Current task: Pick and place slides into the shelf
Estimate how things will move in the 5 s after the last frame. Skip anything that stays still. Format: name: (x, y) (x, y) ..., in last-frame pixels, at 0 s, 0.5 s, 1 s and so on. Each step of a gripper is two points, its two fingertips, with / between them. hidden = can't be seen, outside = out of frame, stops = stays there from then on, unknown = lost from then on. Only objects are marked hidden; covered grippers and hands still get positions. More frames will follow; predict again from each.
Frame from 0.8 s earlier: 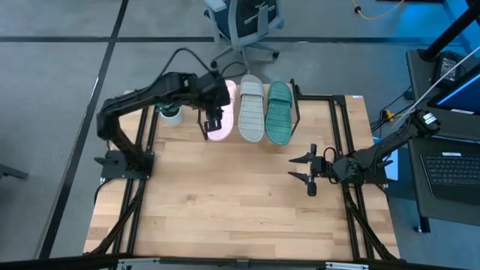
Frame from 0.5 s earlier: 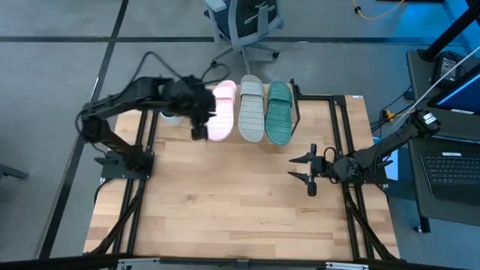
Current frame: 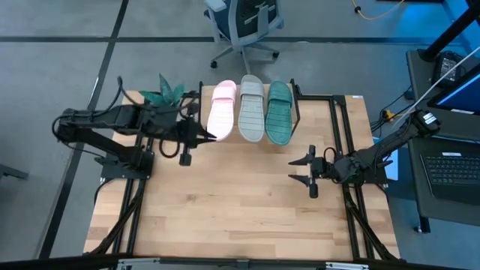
robot's left gripper: (217, 137)/(217, 138) (204, 147)/(204, 148) (198, 138)/(198, 139) (190, 137)/(190, 138) stops
robot's right gripper: (288, 175)/(288, 164) (288, 176)/(288, 166) (291, 173)/(290, 162) (306, 163)/(306, 152) (303, 162)/(304, 151) (303, 160)/(304, 149) (302, 165)/(302, 154) (304, 176)/(301, 165) (303, 168)/(302, 157) (302, 164)/(300, 153) (302, 164)/(300, 154)

